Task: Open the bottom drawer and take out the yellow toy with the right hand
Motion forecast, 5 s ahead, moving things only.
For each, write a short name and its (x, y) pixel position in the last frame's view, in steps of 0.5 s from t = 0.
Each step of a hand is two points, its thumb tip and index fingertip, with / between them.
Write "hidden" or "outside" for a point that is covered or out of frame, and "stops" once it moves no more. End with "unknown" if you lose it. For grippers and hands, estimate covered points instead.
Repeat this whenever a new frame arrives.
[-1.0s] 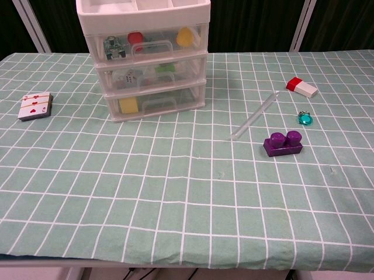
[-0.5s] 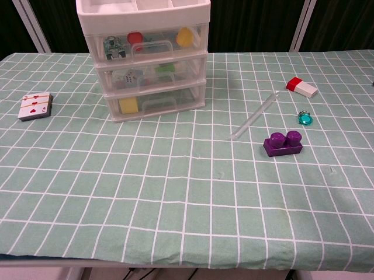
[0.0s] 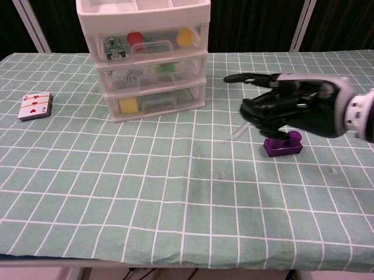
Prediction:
clear plastic drawer: (157, 100) (157, 100) (157, 100) (154, 100) (151, 101) (151, 103) (151, 103) (151, 103) (151, 103) (152, 111) (154, 123)
yellow toy snack packet: hidden hidden hidden hidden (164, 89) (164, 90) (164, 90) (164, 90) (164, 90) (165, 99) (169, 114)
right robot hand: (289, 138)/(225, 79) (168, 109)/(157, 109) (161, 107)/(148, 111) (157, 107)/(143, 111) (155, 108)/(140, 113) (159, 117)/(140, 121) (224, 126)/(172, 91) (226, 121)/(175, 91) (225, 121)/(172, 94) (235, 131)/(178, 106) (252, 149)/(185, 128)

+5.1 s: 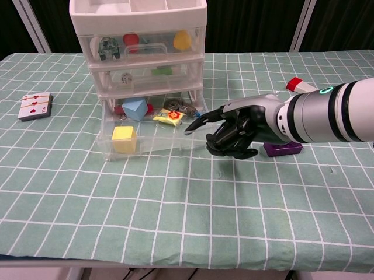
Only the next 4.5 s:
yellow toy snack packet: (169, 117) (170, 120) (170, 120) (170, 120) (168, 120) (164, 115) (178, 97) (249, 87) (235, 130) (230, 130)
right robot hand: (256, 153)/(186, 132) (266, 132)/(185, 101) (214, 115)/(178, 89) (194, 123)/(165, 100) (187, 132)/(165, 111) (177, 121)/(163, 109) (191, 98)/(178, 92) (263, 89)/(249, 69) (270, 118)/(240, 61) outside

